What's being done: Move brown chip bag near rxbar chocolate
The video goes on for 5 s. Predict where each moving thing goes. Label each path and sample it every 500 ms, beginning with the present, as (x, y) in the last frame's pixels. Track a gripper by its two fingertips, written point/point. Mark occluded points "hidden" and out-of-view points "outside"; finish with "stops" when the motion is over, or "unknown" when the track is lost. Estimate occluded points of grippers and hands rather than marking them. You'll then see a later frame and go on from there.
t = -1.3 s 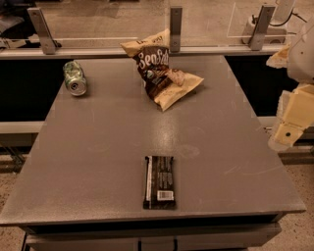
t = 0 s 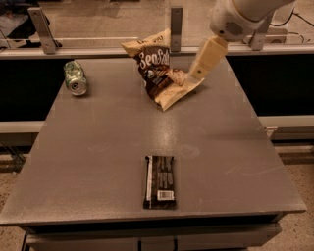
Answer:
brown chip bag: (161, 71) (161, 71) (159, 70) (157, 70) (156, 68) (158, 63) (163, 46) (166, 45) (164, 58) (153, 86) (153, 118)
robot gripper: (192, 81)/(211, 21) (169, 78)/(188, 32) (159, 82)/(175, 47) (157, 86)/(169, 61) (158, 84)/(164, 71) (162, 78)/(168, 64) (174, 58)/(178, 46) (181, 57)/(184, 44) (182, 72)/(183, 57) (171, 95)/(168, 76) (166, 123)/(155, 94)

